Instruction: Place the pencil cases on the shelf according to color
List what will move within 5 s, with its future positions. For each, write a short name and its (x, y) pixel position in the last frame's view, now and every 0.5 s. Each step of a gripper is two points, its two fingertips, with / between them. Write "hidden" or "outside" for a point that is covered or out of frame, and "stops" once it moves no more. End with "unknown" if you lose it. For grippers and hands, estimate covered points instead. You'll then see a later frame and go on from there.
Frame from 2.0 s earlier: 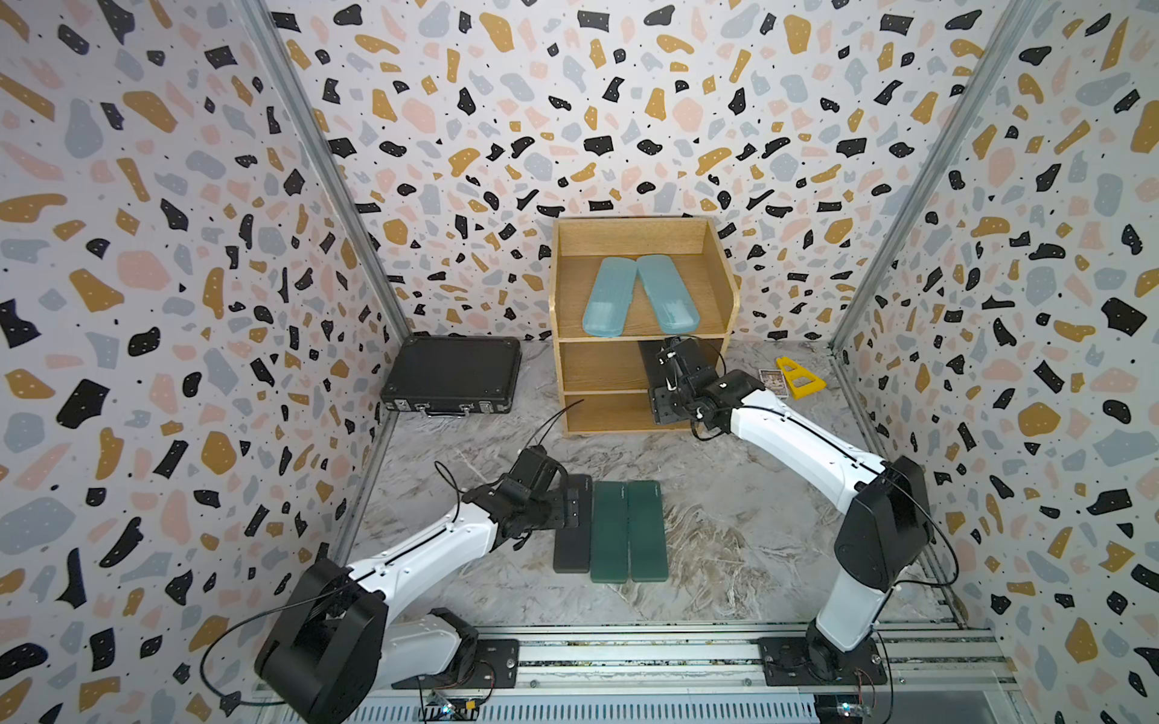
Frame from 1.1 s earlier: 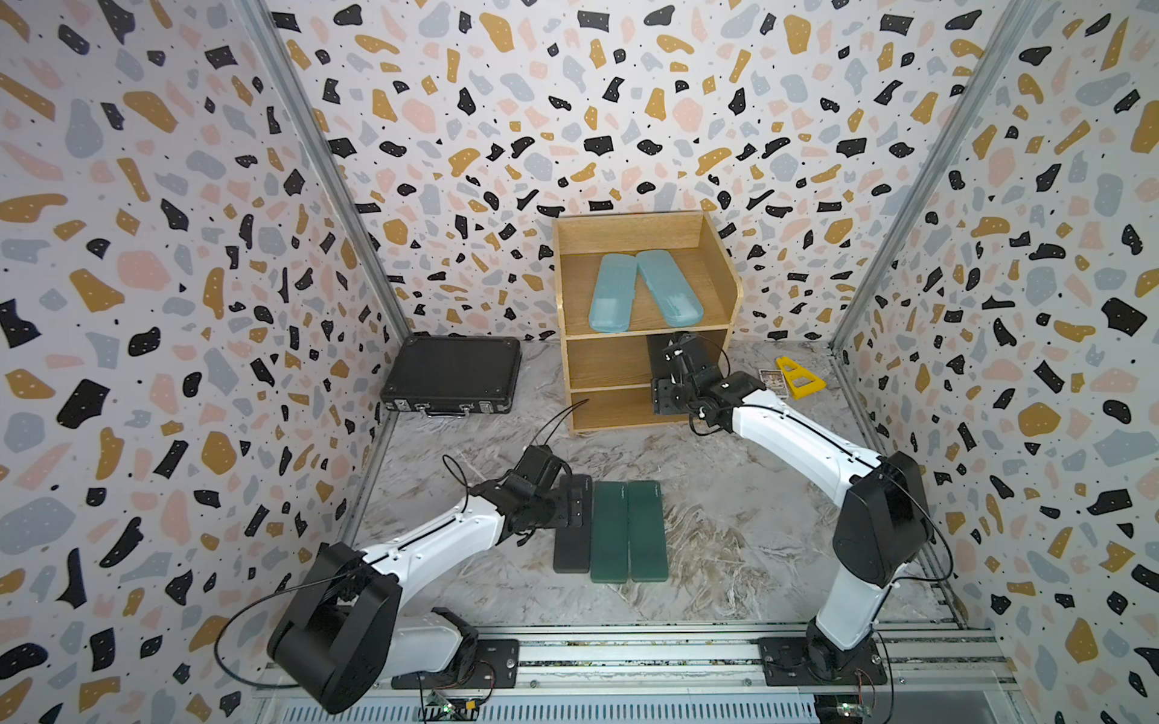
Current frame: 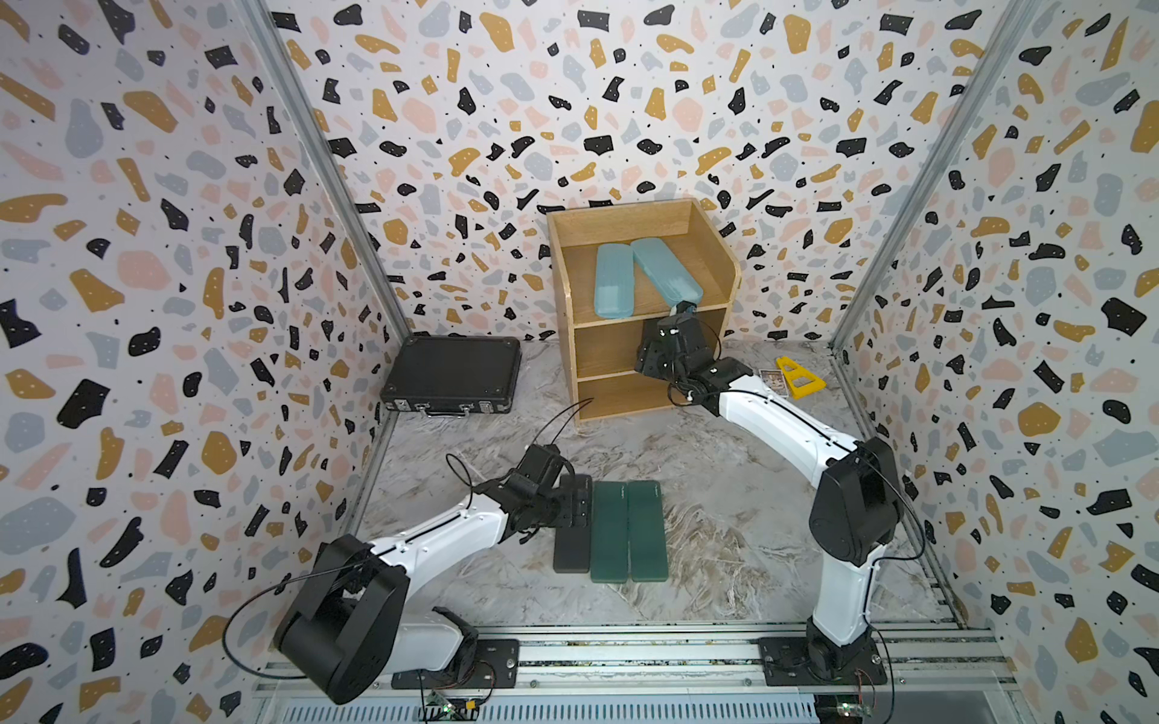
robot's left gripper: (549, 508)/(590, 505) (550, 508)/(591, 506) (549, 510)/(591, 509) (549, 513)/(590, 511) (541, 498)/(584, 496) (528, 497)/(572, 492) (523, 503)/(567, 496) (526, 507)/(569, 500) (527, 515)/(570, 507) (524, 542)/(567, 531) (535, 545)/(578, 536)
robot's right gripper: (638, 348)/(666, 357) (628, 364)/(655, 370) (630, 368)/(663, 375) (636, 356)/(674, 364) (674, 398)/(682, 399) (659, 397)/(659, 397) (650, 382)/(650, 382) (653, 368)/(653, 368) (652, 380)/(664, 381) (684, 428)/(709, 427) (693, 492)/(719, 490)

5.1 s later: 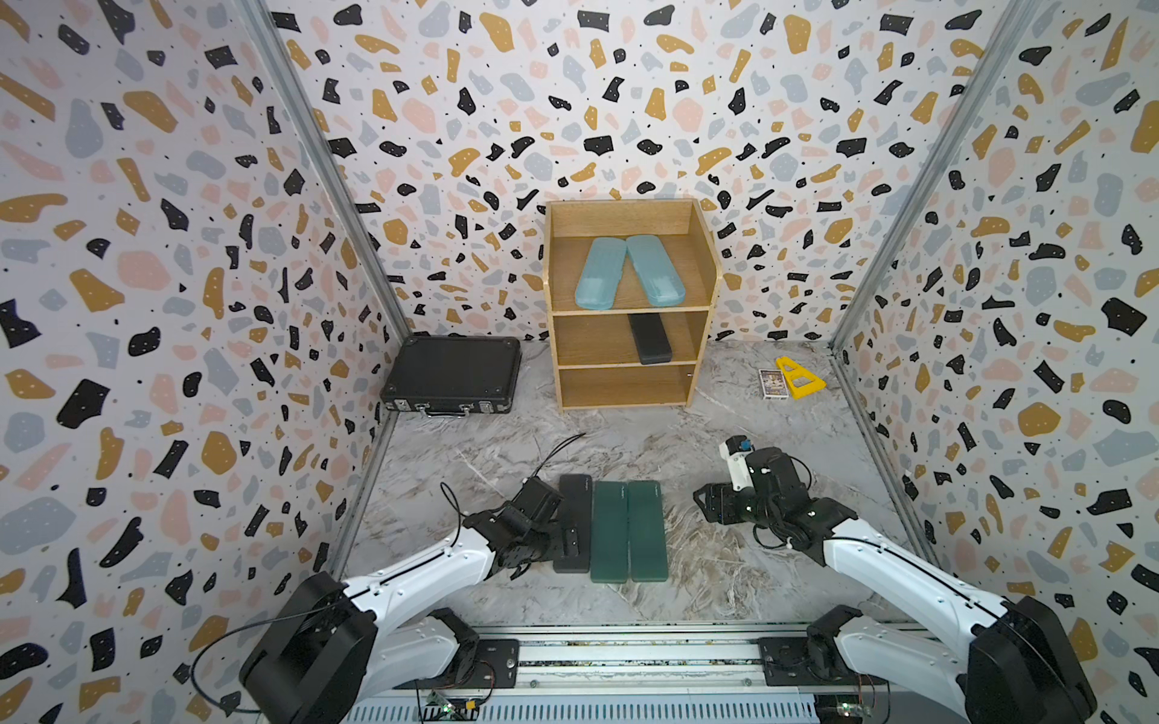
robot's left gripper: (537, 543)/(580, 533) (539, 530)/(582, 520) (531, 520)/(574, 509) (545, 510)/(588, 503) (550, 517)/(593, 513) (535, 518)/(579, 515) (524, 521)/(571, 514) (531, 546)/(577, 540) (531, 560)/(577, 553) (534, 558)/(575, 552) (539, 554)/(571, 550)
robot's right gripper: (693, 495)/(719, 493) (692, 500)/(719, 498) (688, 503)/(714, 501) (694, 513)/(720, 511) (704, 527)/(730, 527) stops

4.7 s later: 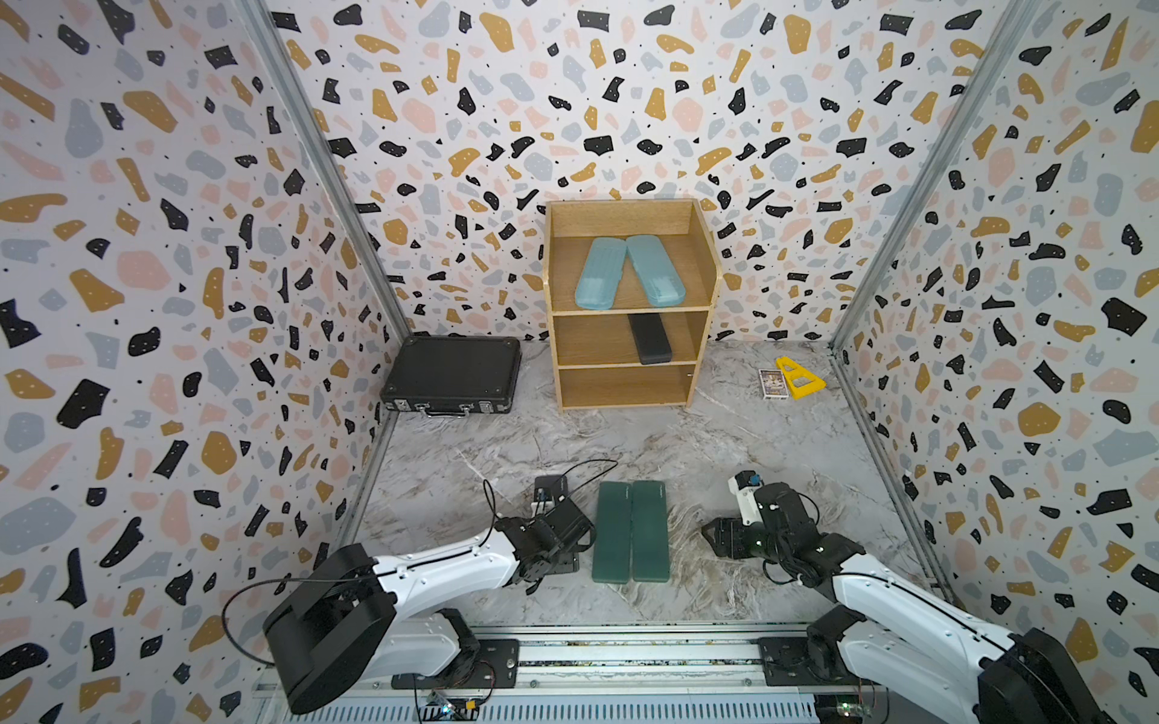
black pencil case: (556, 525) (561, 515) (585, 466) (604, 419) (613, 383) (608, 367) (608, 357) (607, 348) stops
robot's left gripper: (539, 555)/(571, 551) (536, 554)/(569, 551) (571, 482)/(605, 487) (573, 437)/(606, 440) (592, 402)/(623, 407) (589, 389)/(619, 392) (589, 378)/(619, 378) (591, 372)/(621, 371) stops
robot's right gripper: (701, 529)/(727, 528) (701, 528)/(727, 527) (701, 520)/(726, 519) (700, 515)/(726, 512) (699, 519)/(724, 515) (691, 507)/(714, 506) (669, 440)/(679, 444) (634, 416)/(634, 416) (611, 411)/(611, 411) (604, 399)/(604, 399) (597, 389)/(597, 389)

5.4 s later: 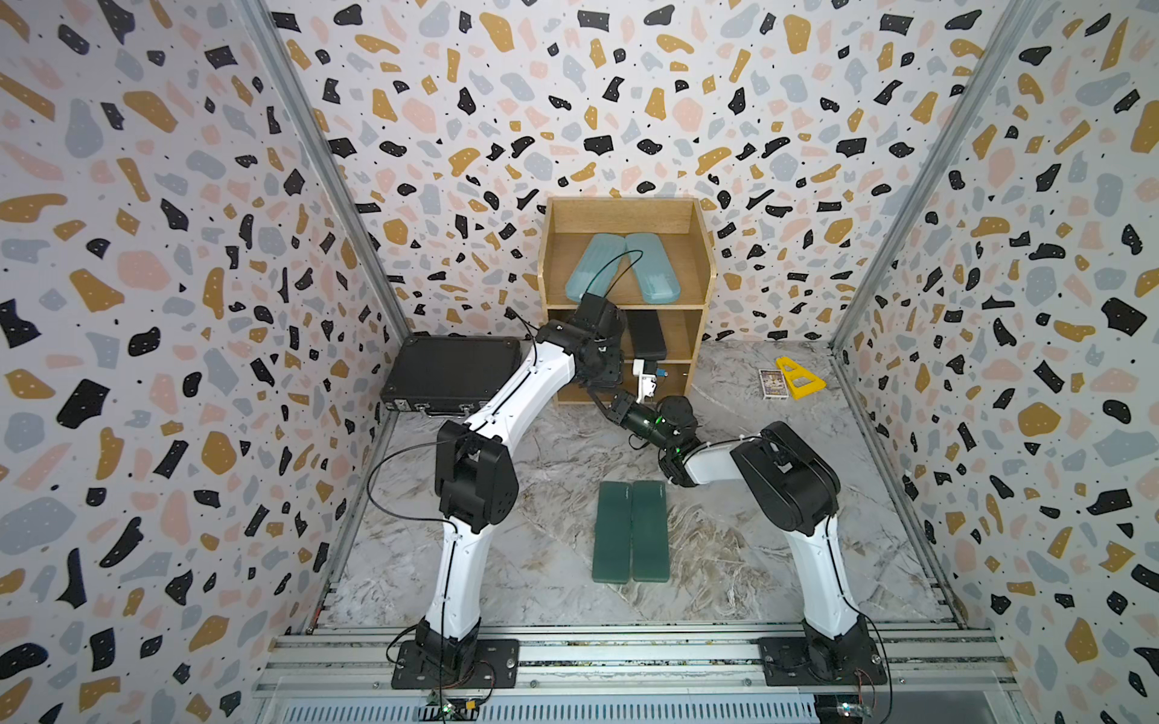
black pencil case: (603, 344) (603, 344) (603, 344) (603, 344) (601, 344) (598, 344) (596, 344) (592, 351) (577, 402) (561, 465) (562, 488)
robot's left gripper: (587, 368)/(616, 368) (586, 372)/(616, 371) (587, 373)/(616, 372) (588, 373)/(617, 371) (590, 375)/(619, 373) (577, 376)/(607, 376) (577, 373)/(606, 372) (583, 382)/(610, 378) (557, 435)/(588, 434) (537, 502)/(568, 503) (545, 514)/(575, 515)
robot's right gripper: (592, 390)/(592, 390) (605, 400)/(605, 400) (603, 393)/(603, 393) (606, 405)/(606, 405) (606, 405)/(606, 405) (623, 425)/(623, 425) (650, 464)/(650, 464) (659, 471)/(660, 471) (674, 478)/(675, 477) (684, 494)/(687, 494) (676, 505)/(691, 505)

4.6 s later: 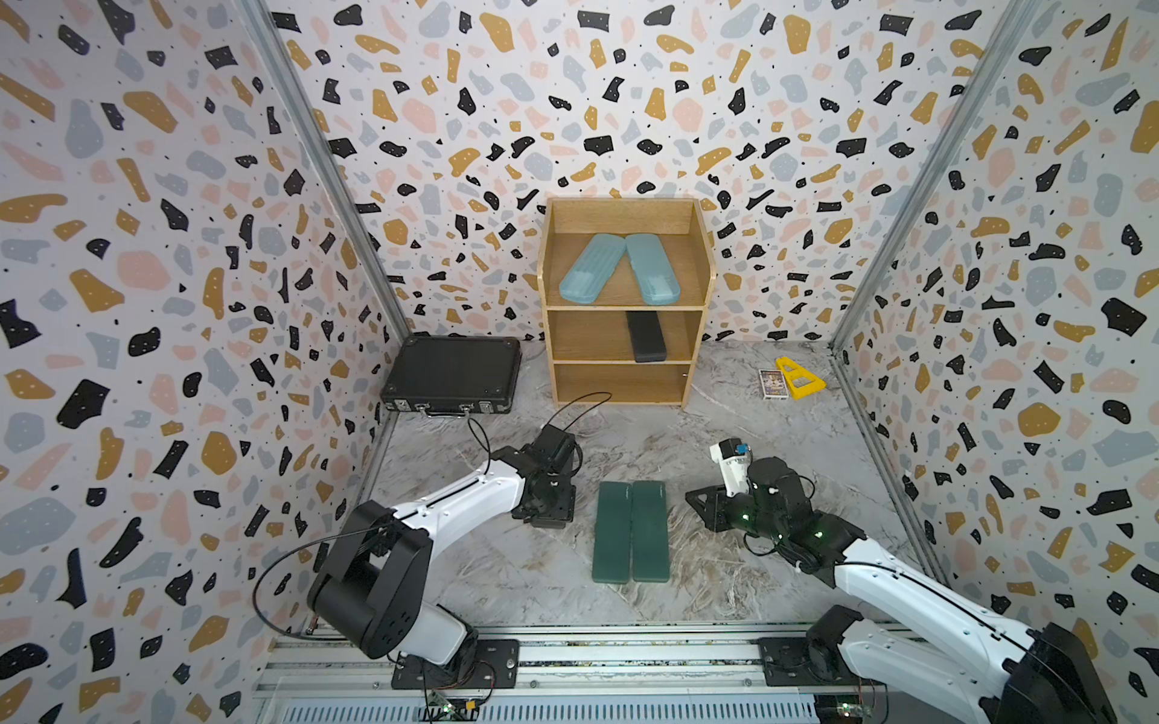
black pencil case: (558, 478) (563, 491) (563, 491) (563, 491) (563, 491) (563, 491) (564, 491) (567, 490) (577, 486) (594, 424) (608, 441)
robot's left gripper: (536, 508)/(567, 508) (545, 515)/(576, 516) (541, 506)/(585, 507) (480, 498)/(532, 486) (443, 471)/(499, 455) (424, 489)/(479, 471) (437, 487)/(491, 472) stops
robot's right gripper: (684, 498)/(688, 497) (675, 506)/(693, 505) (661, 502)/(692, 500) (605, 513)/(648, 507) (544, 512)/(588, 505) (527, 531)/(571, 522) (530, 534)/(573, 527) (548, 536)/(581, 532) (564, 520)/(597, 514) (583, 430)/(615, 427) (597, 458)/(628, 451)

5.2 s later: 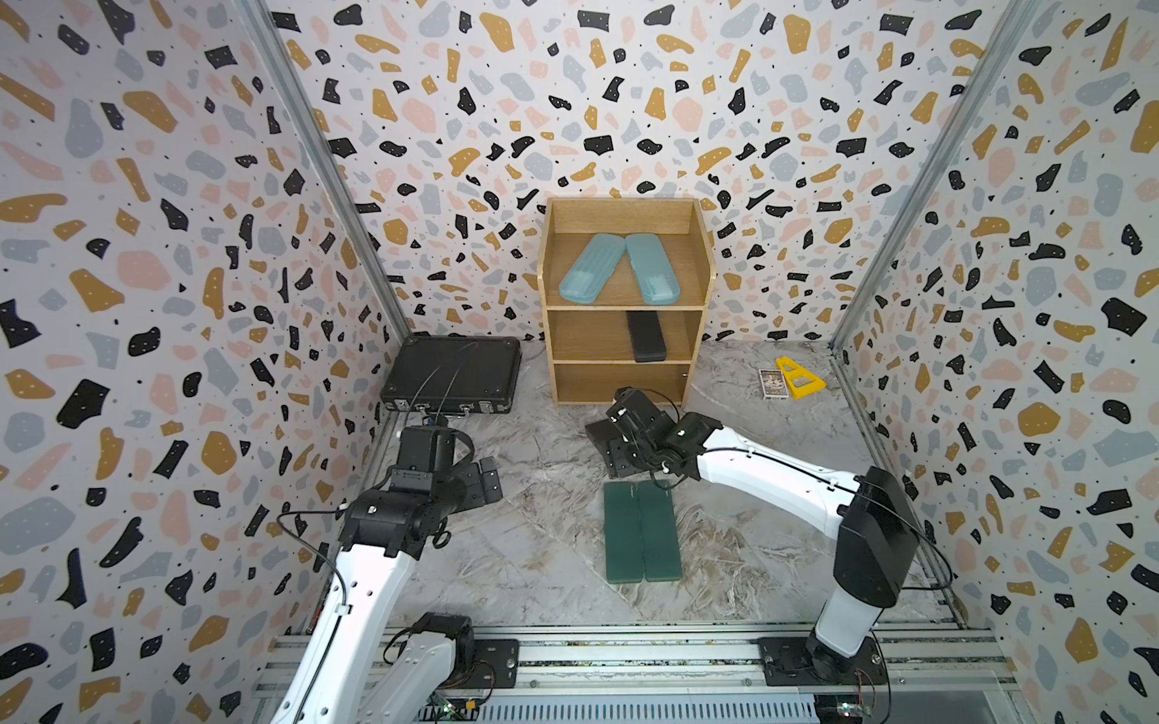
black pencil case: (612, 449) (607, 460) (604, 465) (612, 445) (617, 416) (609, 387) (601, 362) (598, 347) (596, 338) stops
robot's right gripper: (604, 459)/(635, 453) (601, 504)/(630, 496) (597, 497)/(626, 487) (609, 466)/(641, 456) (623, 448)/(656, 437) (603, 404)/(635, 396) (587, 380)/(617, 378) (586, 364)/(615, 365) (579, 355)/(608, 358) (576, 352)/(609, 358) (568, 355)/(608, 362)

